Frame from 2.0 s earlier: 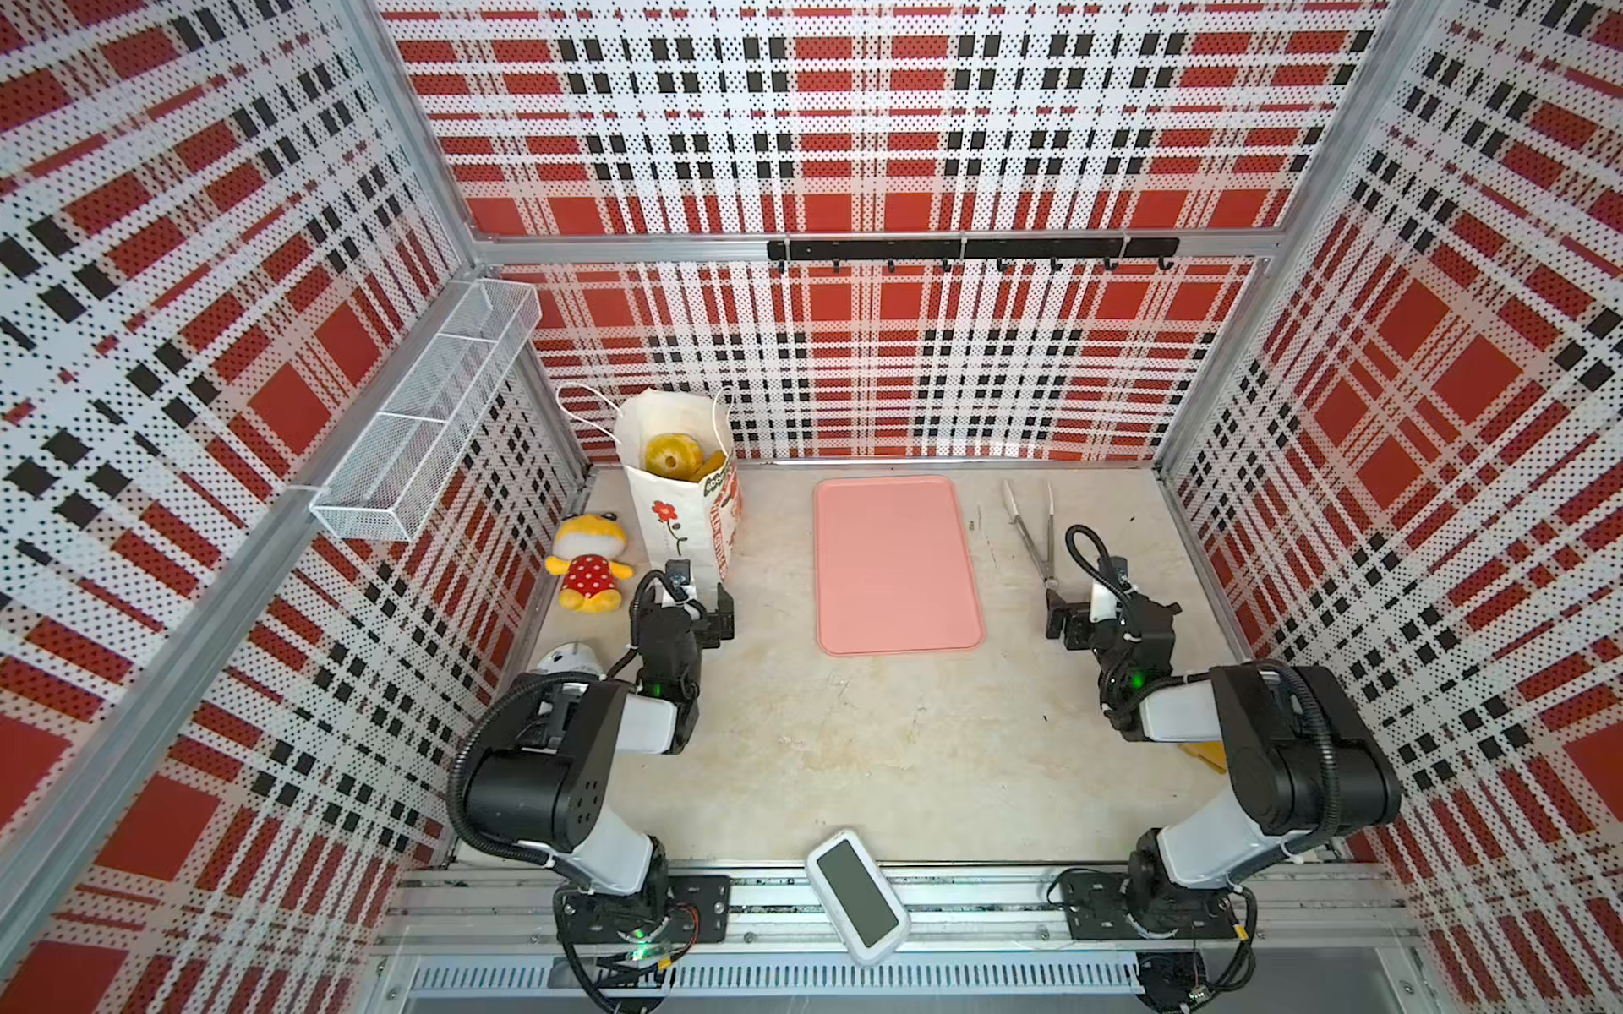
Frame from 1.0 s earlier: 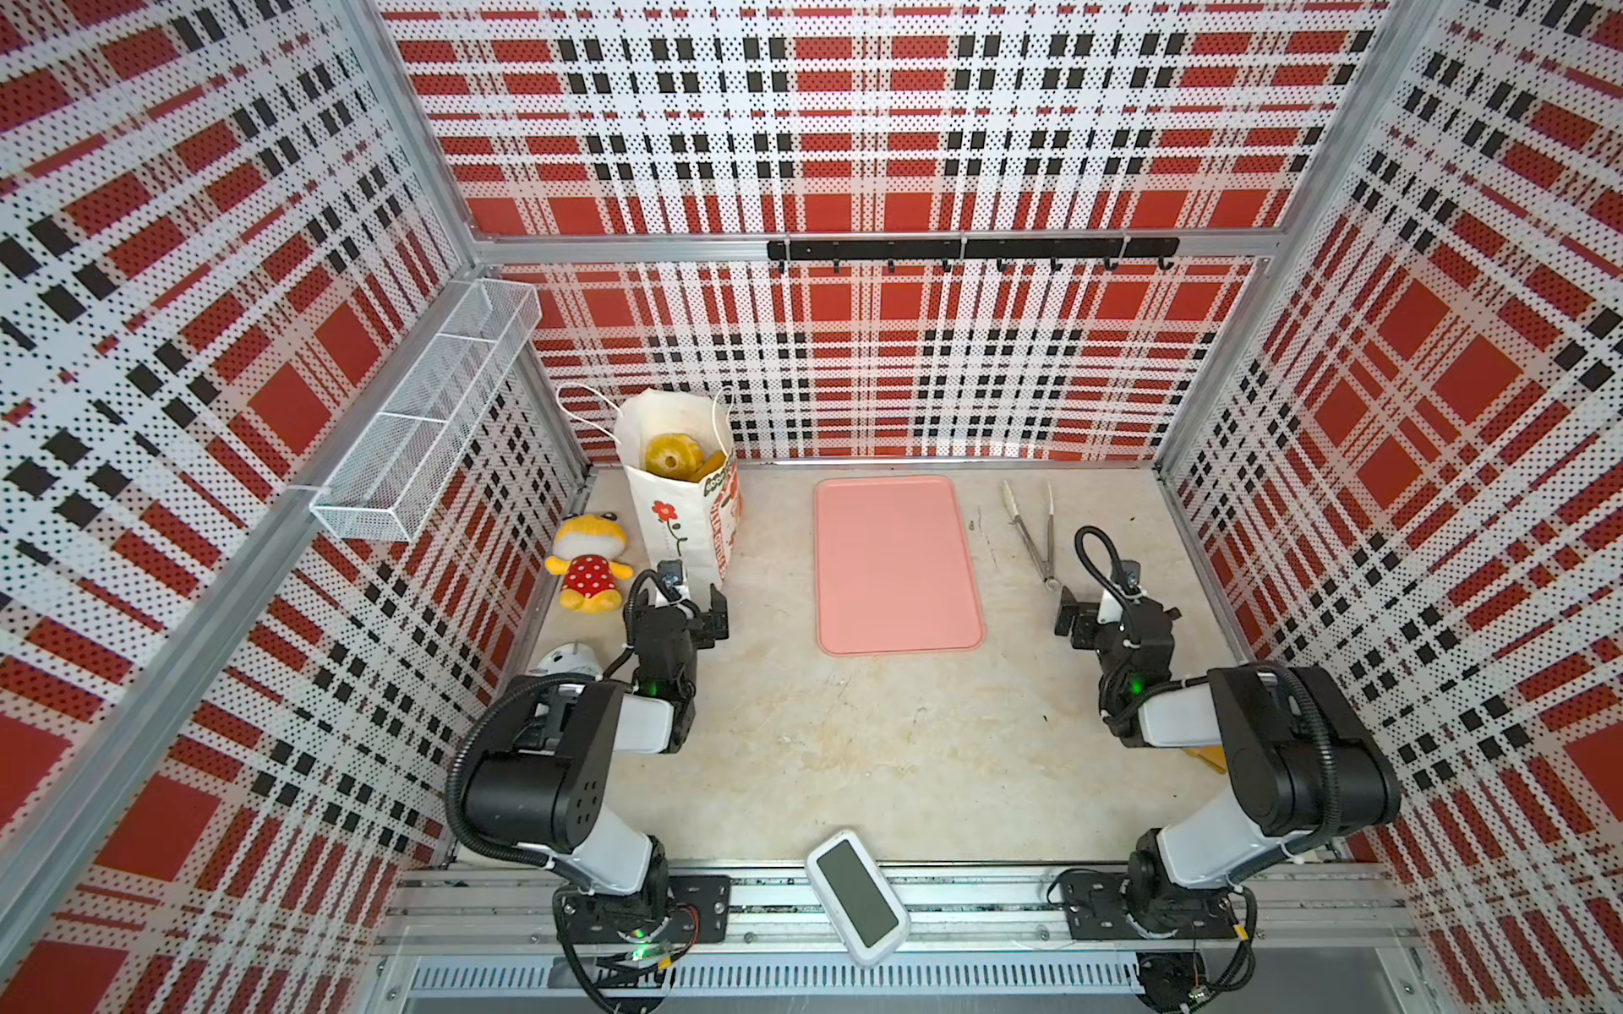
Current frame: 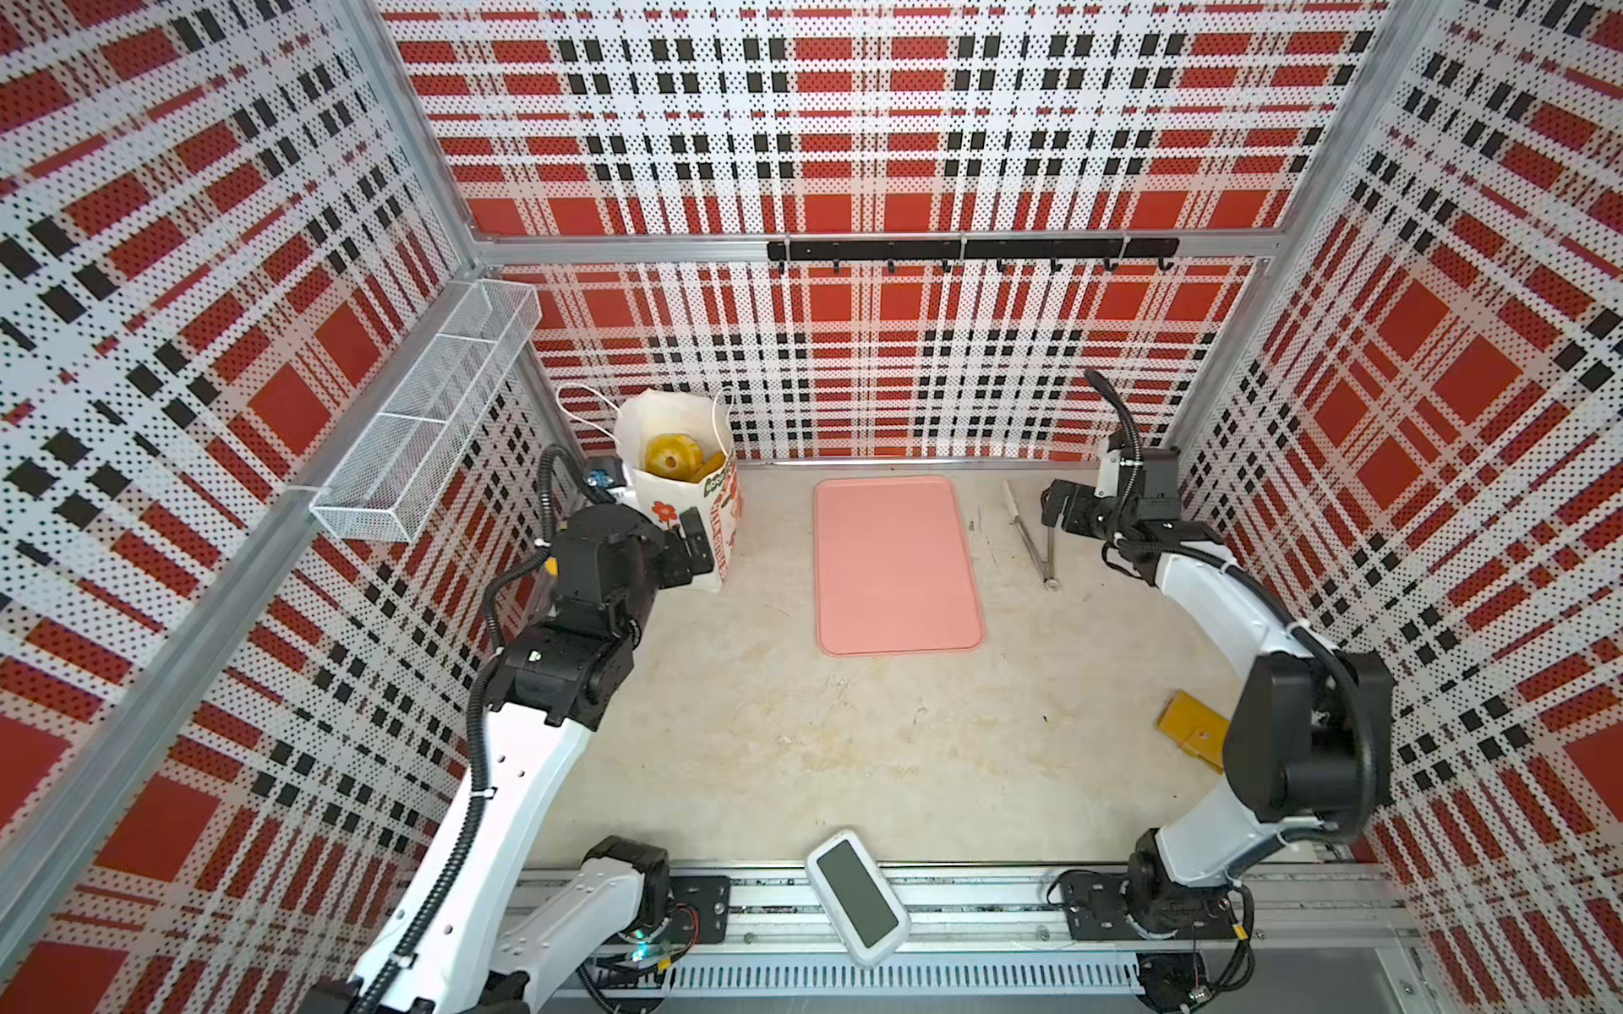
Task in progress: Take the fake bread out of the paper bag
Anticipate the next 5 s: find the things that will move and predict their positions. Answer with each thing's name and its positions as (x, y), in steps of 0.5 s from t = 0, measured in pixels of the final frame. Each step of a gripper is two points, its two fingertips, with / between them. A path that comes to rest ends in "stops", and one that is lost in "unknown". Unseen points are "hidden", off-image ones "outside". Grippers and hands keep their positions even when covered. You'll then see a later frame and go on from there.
metal tongs with white tips: (1035, 530) (1035, 530) (1035, 530) (1035, 530) (1037, 532) (1046, 541) (1038, 540) (1031, 555) (1036, 578) (1037, 597) (1039, 613)
robot's left gripper: (617, 526)/(694, 513) (650, 567)/(728, 568) (647, 588)/(724, 589) (633, 596)/(709, 587) (634, 598)/(709, 587) (629, 601)/(707, 593) (623, 537)/(706, 536) (563, 520)/(645, 504) (579, 455)/(647, 441) (594, 461)/(639, 447) (626, 454)/(652, 441)
robot's right gripper: (1046, 495)/(1102, 507) (1031, 521)/(1083, 527) (1024, 544)/(1069, 542) (1025, 549)/(1062, 547) (1032, 551)/(1051, 551) (1040, 557)/(1052, 558) (1033, 563)/(1052, 568) (1036, 571)/(1055, 578) (1043, 605)/(1059, 610) (1042, 623)/(1057, 627) (1043, 640)/(1057, 643)

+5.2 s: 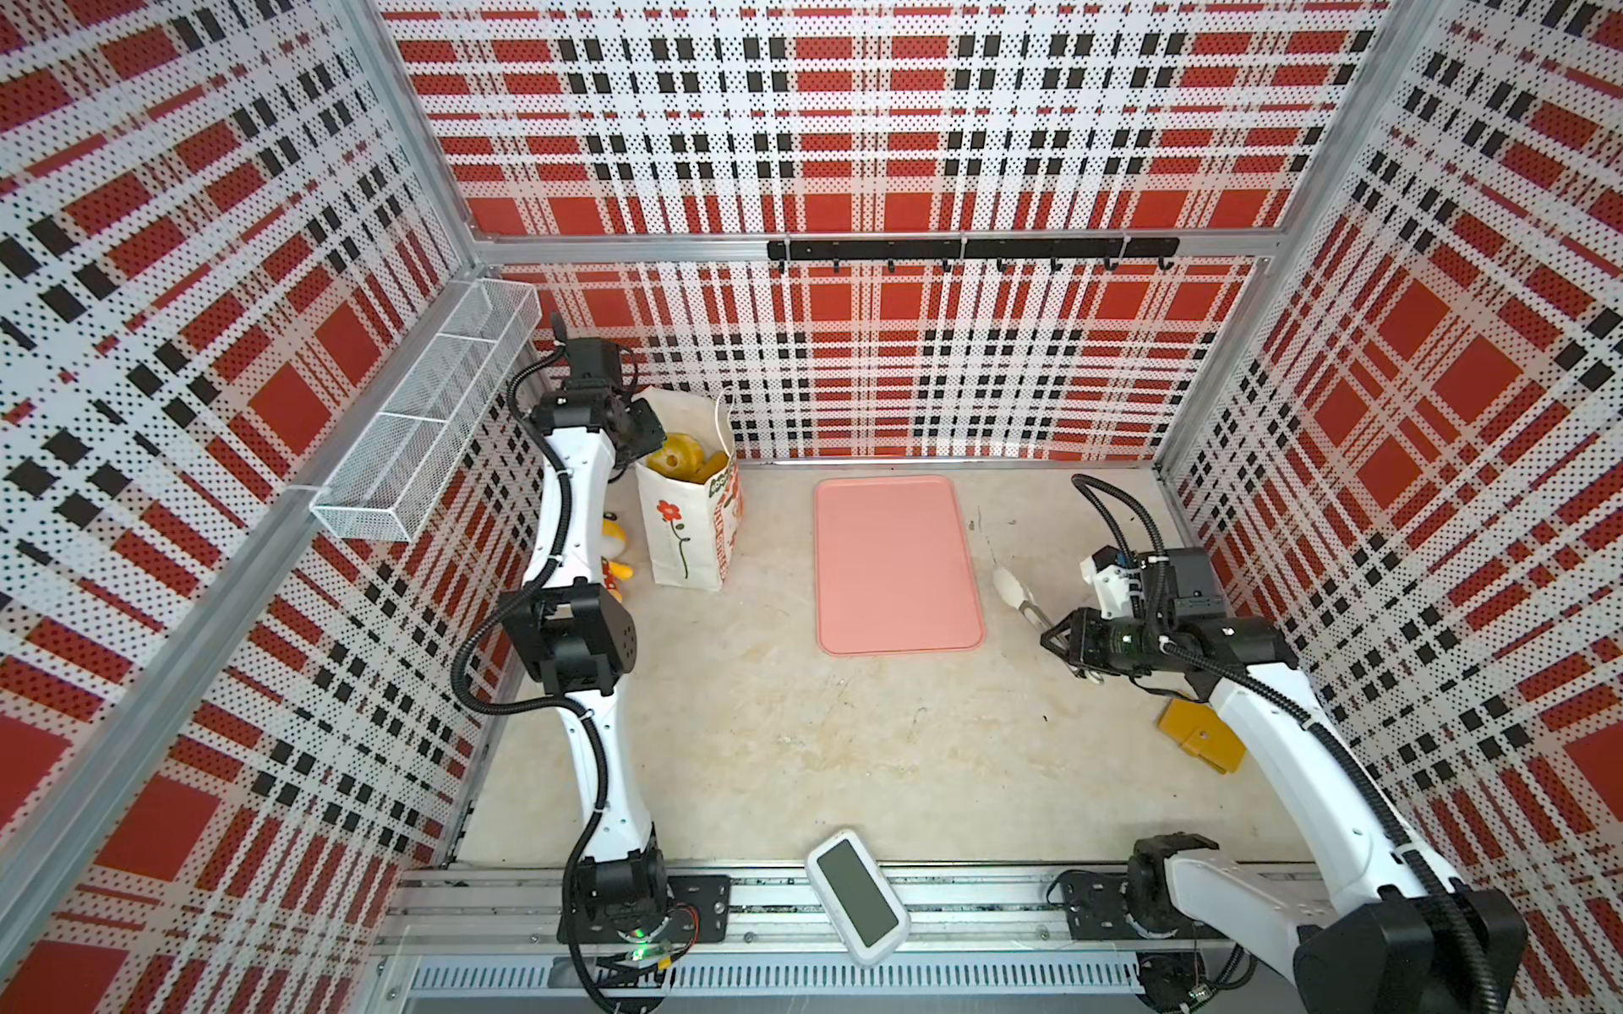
white paper bag with flowers: (687, 489) (700, 491) (743, 506) (755, 550) (754, 584) (753, 590) (753, 591) (753, 591) (754, 588) stops
metal tongs with white tips: (1040, 619) (1030, 633) (1035, 644) (955, 652) (861, 651) (830, 623) (825, 604) (822, 597) (829, 604) (842, 619) (846, 616)
round ring-shaped bread: (675, 456) (689, 460) (745, 474) (766, 521) (773, 560) (774, 569) (771, 574) (771, 575) (779, 568) (791, 555) (792, 563)
long bread loaf: (702, 474) (713, 476) (758, 507) (765, 564) (763, 604) stops
robot's left gripper: (633, 447)/(649, 439) (652, 444)/(653, 444) (723, 454)/(723, 454) (749, 535)/(749, 535) (742, 559)/(742, 560) (747, 575)/(747, 575) (748, 576)/(748, 576) (747, 577)/(748, 577) (746, 567)/(746, 567) (743, 555)/(744, 555) (736, 546)/(736, 546)
robot's right gripper: (1042, 641)/(1056, 645) (1035, 651)/(1049, 655) (1041, 667)/(1054, 671) (1004, 663)/(1017, 664) (875, 680)/(889, 680) (841, 645)/(858, 650) (829, 618)/(847, 622) (819, 609)/(835, 610) (820, 627)/(833, 625) (854, 649)/(866, 646) (866, 647)/(878, 644)

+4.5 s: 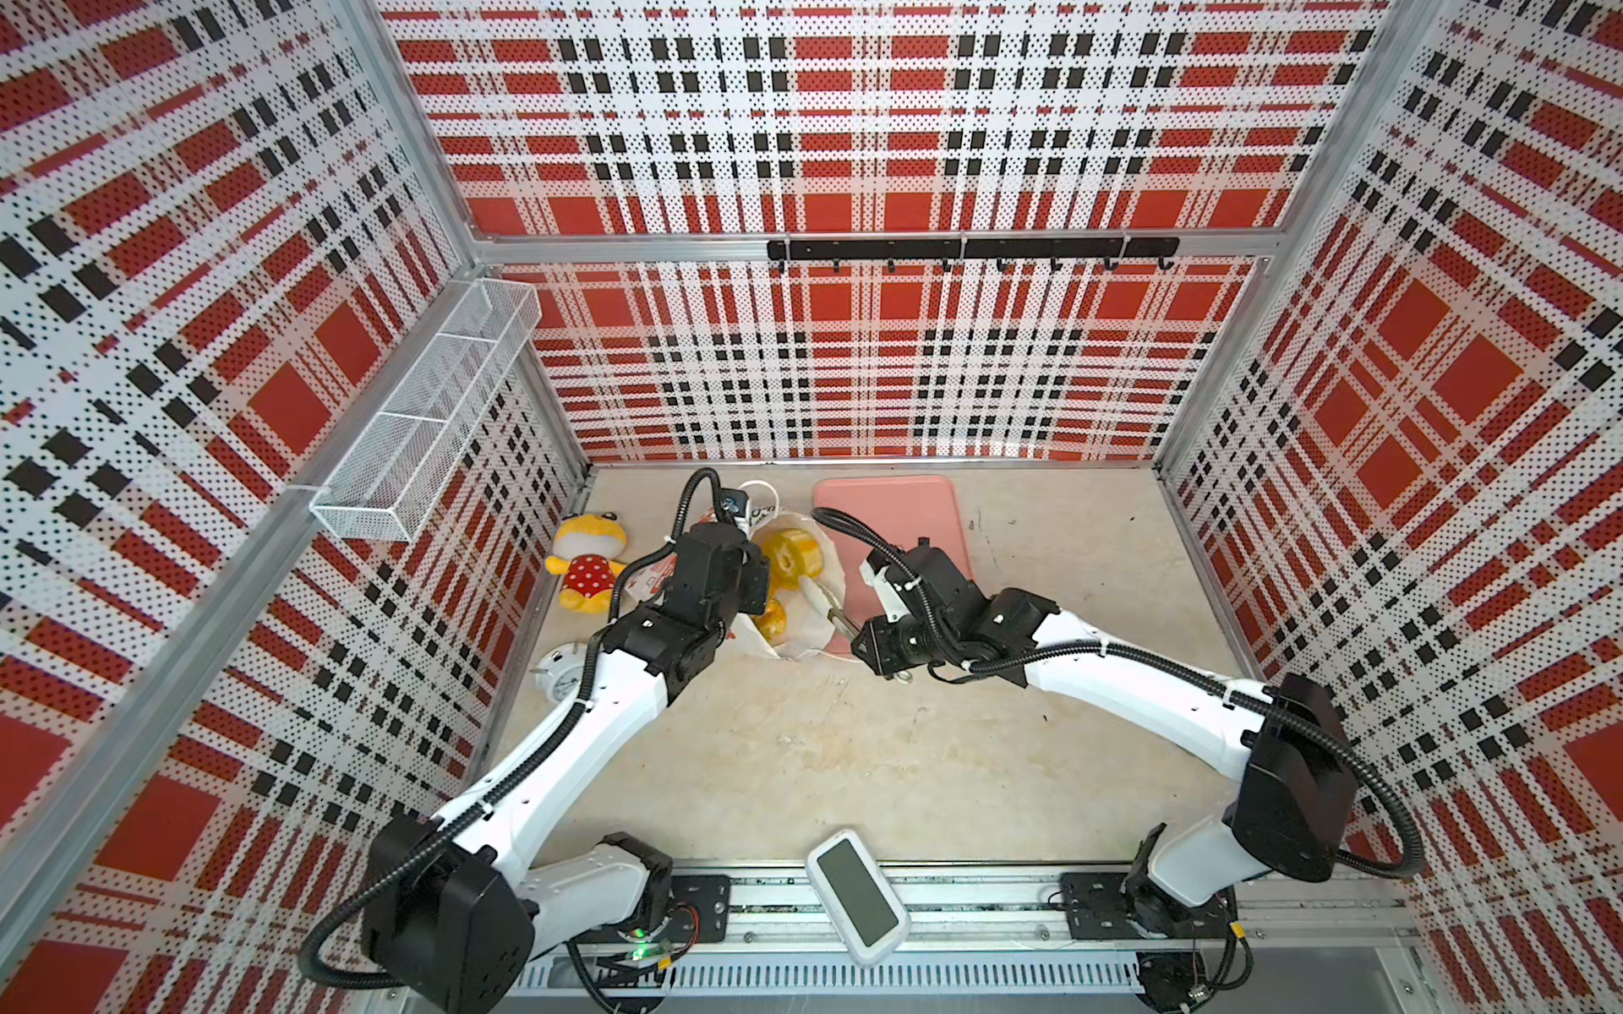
metal tongs with white tips: (842, 619) (846, 616) (850, 613) (851, 609) (845, 607) (841, 610) (845, 614) (849, 619) (883, 622) (925, 582) (936, 529)
round ring-shaped bread: (791, 555) (792, 563) (793, 571) (795, 580) (798, 586) (803, 586) (806, 587) (809, 588) (825, 578) (884, 534) (930, 485)
robot's left gripper: (743, 555)/(744, 555) (736, 546)/(736, 546) (741, 545)/(742, 545) (750, 550)/(750, 550) (758, 560)/(758, 560) (768, 570)/(768, 570) (771, 572)/(771, 572) (774, 574)/(775, 574) (772, 565)/(773, 565) (756, 563)/(756, 563) (734, 598)/(734, 598)
robot's right gripper: (854, 649)/(866, 646) (866, 647)/(878, 644) (875, 641)/(887, 638) (863, 627)/(884, 623) (862, 633)/(885, 630) (856, 627)/(880, 625) (854, 637)/(876, 636) (859, 645)/(869, 644) (886, 652)/(897, 649) (988, 612)/(1000, 607) (962, 544)/(970, 535)

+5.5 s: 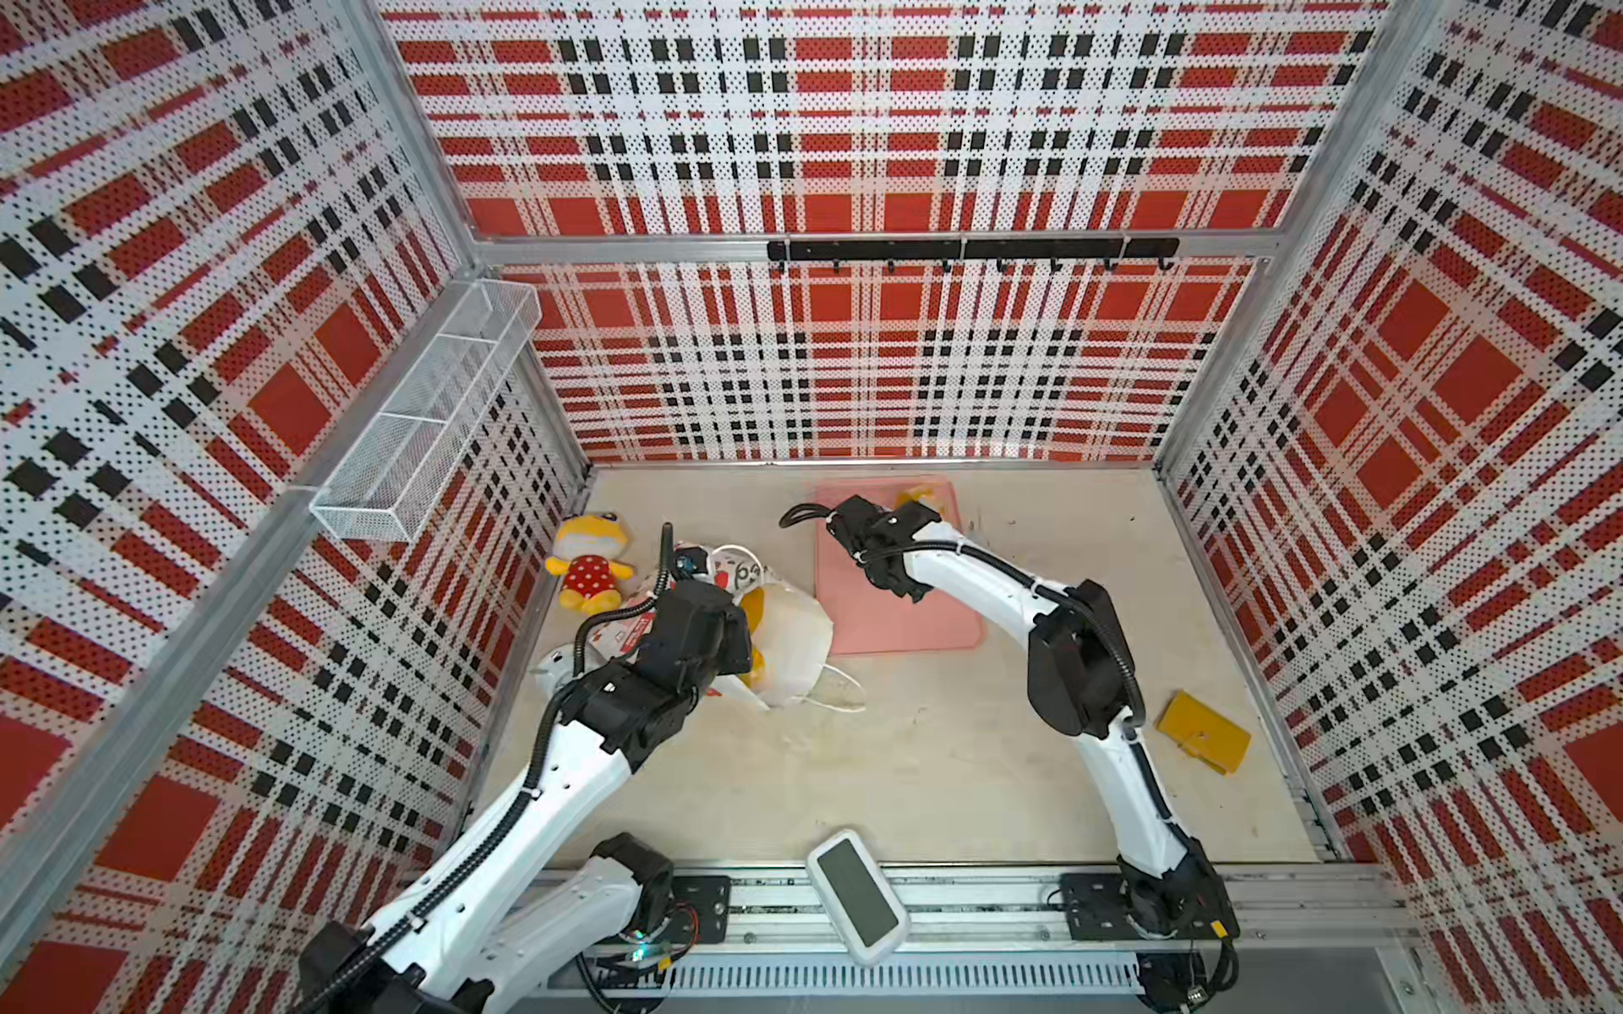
metal tongs with white tips: (913, 537) (872, 562) (888, 591) (917, 617) (896, 659) (843, 689) (812, 666) (804, 659) (809, 657) (842, 682) (918, 669)
round ring-shaped bread: (916, 504) (869, 526) (868, 541) stops
long bread loaf: (748, 631) (748, 637) (748, 641) (748, 644) (748, 646) (750, 648) hidden hidden hidden hidden (870, 655)
robot's left gripper: (726, 620)/(727, 620) (730, 627)/(730, 627) (729, 630)/(729, 630) (728, 632)/(728, 632) (738, 635)/(739, 635) (752, 635)/(752, 635) (754, 636)/(754, 637) (757, 638)/(757, 638) (758, 639)/(758, 640) (755, 637)/(756, 637) (745, 629)/(745, 629)
robot's right gripper: (943, 555)/(949, 547) (901, 589)/(913, 574) (895, 623)/(913, 608) (917, 642)/(936, 635) (919, 667)/(935, 667) (862, 727)/(876, 730) (813, 682)/(828, 691) (802, 671)/(816, 684) (800, 667)/(807, 673) (846, 689)/(854, 691) (931, 734)/(940, 734)

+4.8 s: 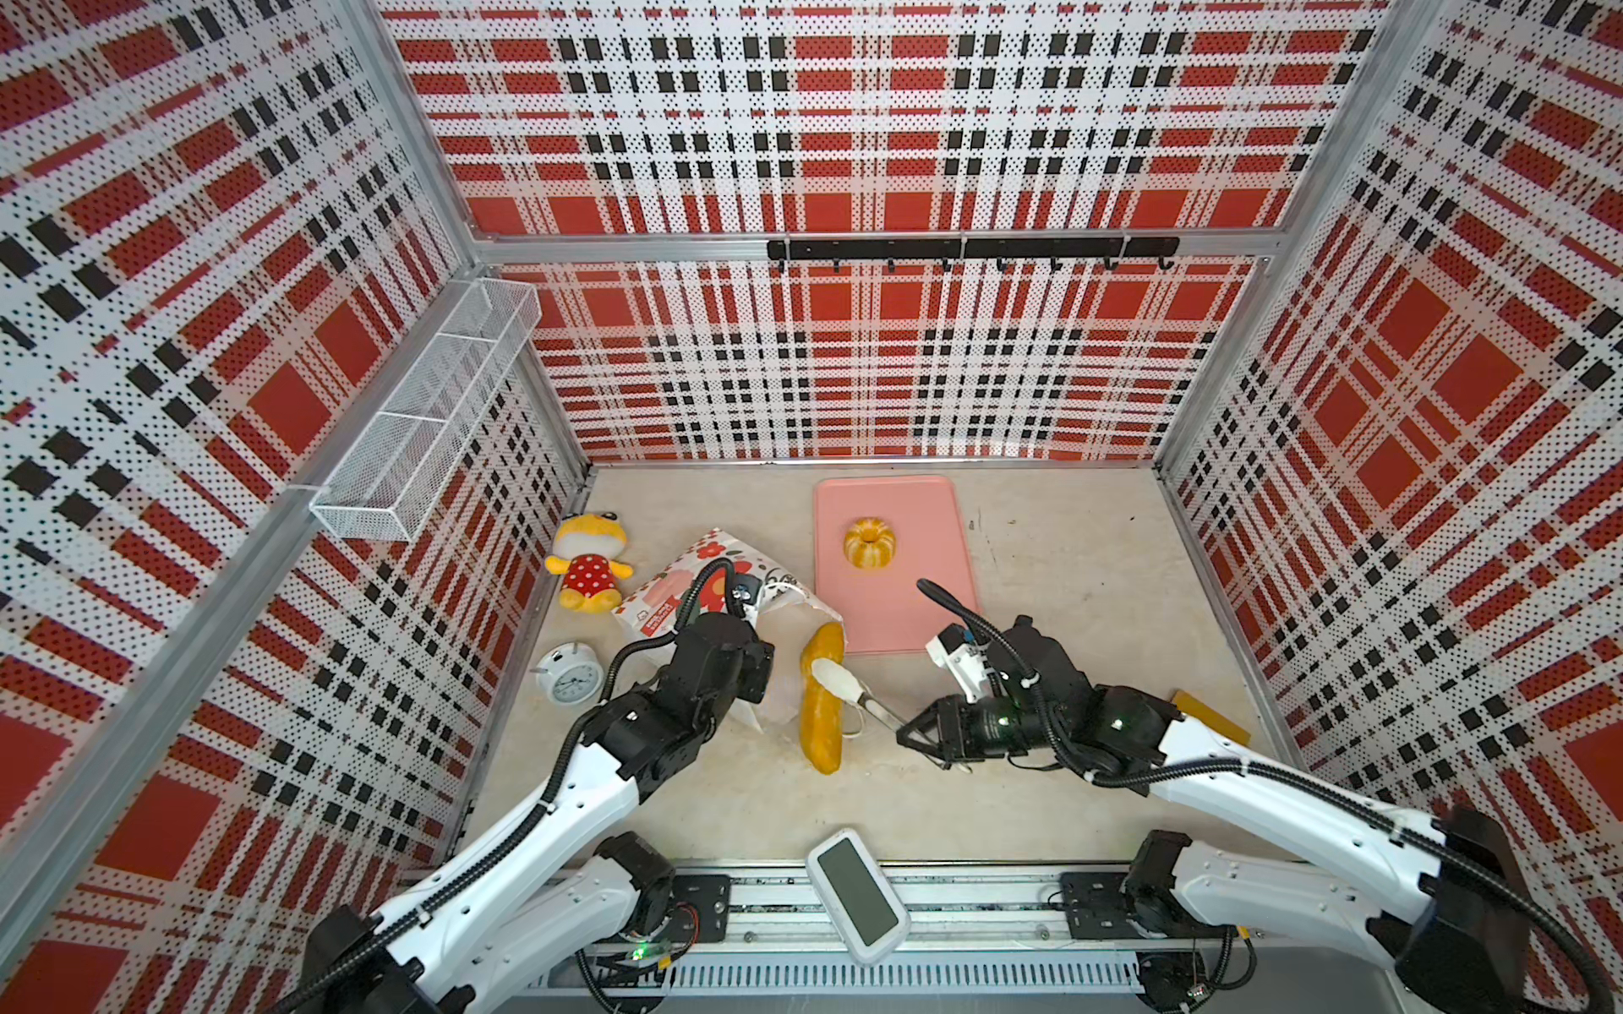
metal tongs with white tips: (872, 707) (960, 624) (941, 587) (923, 560) (938, 573) (959, 591) (958, 593) (956, 593) (956, 593) (957, 595) (976, 598)
long bread loaf: (822, 697) (915, 607) (900, 575) (888, 553) (893, 560) (938, 568) (913, 571) (912, 574) (914, 576) (914, 584) (931, 596)
robot's right gripper: (899, 737)/(908, 737) (984, 633)/(993, 636) (950, 576)/(958, 579) (943, 583)/(958, 587) (960, 589)/(981, 594) (979, 606)/(1004, 611) (977, 624)/(1006, 626) (957, 630)/(989, 624) (967, 643)/(982, 638) (979, 644)/(987, 641) (996, 638)/(1005, 635)

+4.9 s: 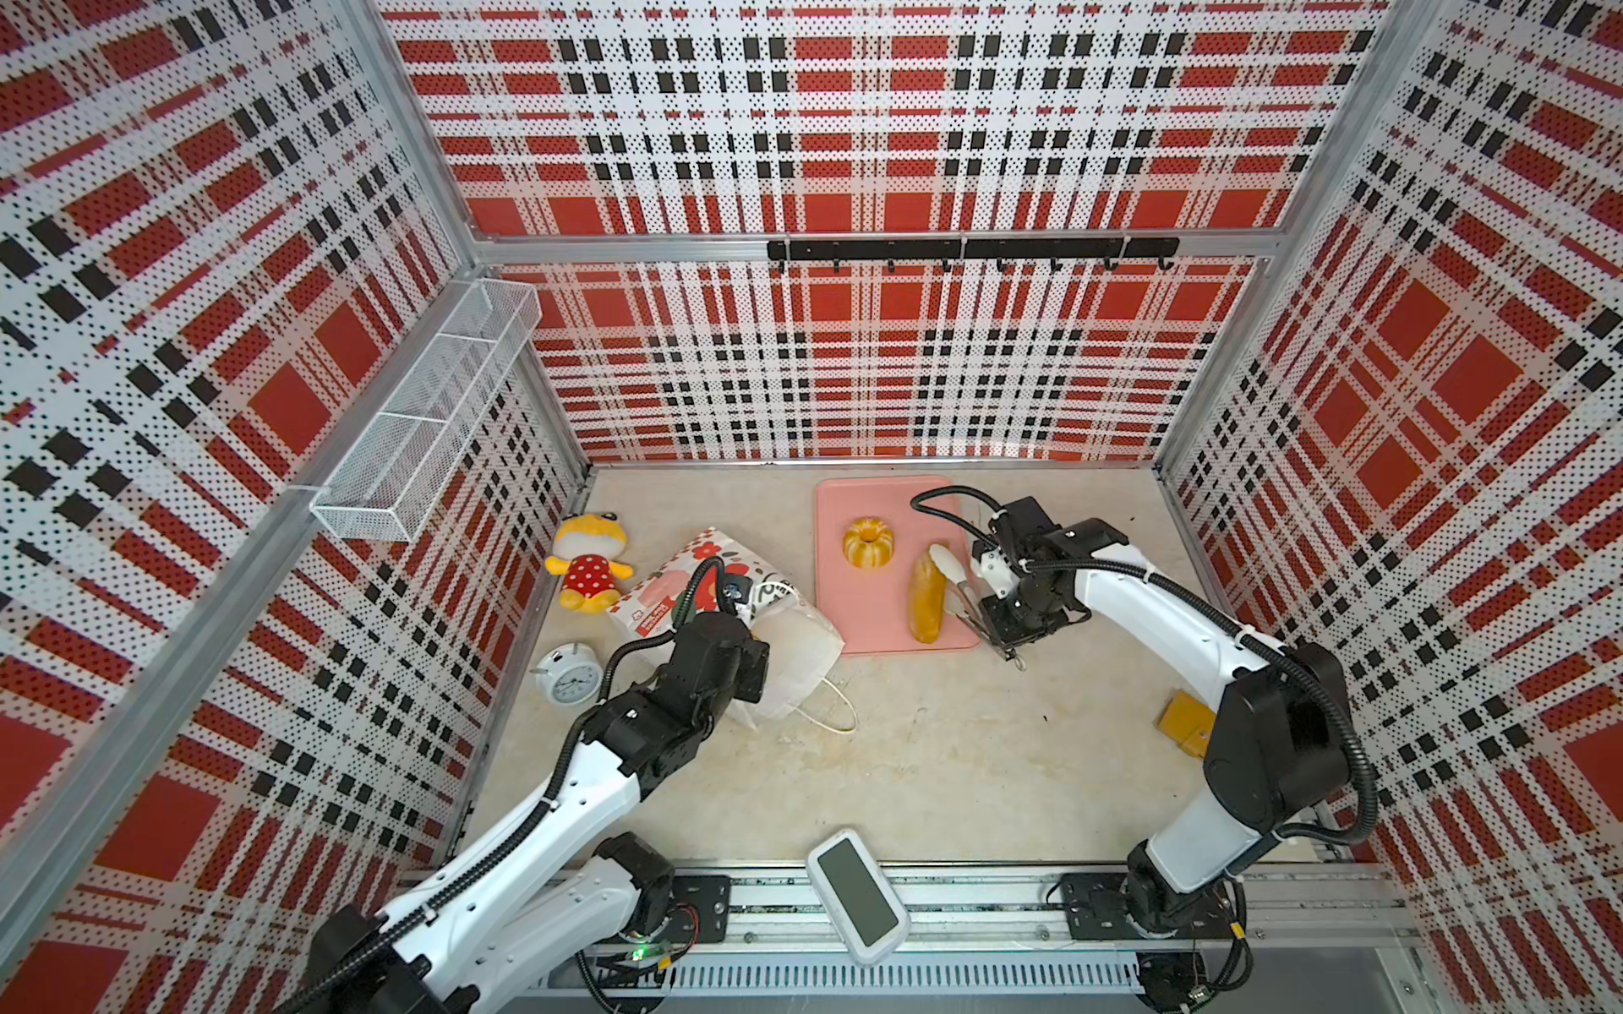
metal tongs with white tips: (971, 601) (993, 585) (1036, 572) (1072, 575) (1075, 591) (1075, 591) (1068, 592) (1057, 592) (1038, 602) (952, 658) (871, 693)
robot's right gripper: (994, 642)/(1002, 640) (1011, 633)/(1020, 629) (1059, 601)/(1069, 600) (1050, 611)/(1075, 620) (1075, 603)/(1123, 617) (1065, 605)/(1111, 629) (1052, 586)/(1083, 598) (1044, 607)/(1061, 611) (1038, 607)/(1055, 612) (973, 649)/(993, 651) (868, 713)/(889, 711)

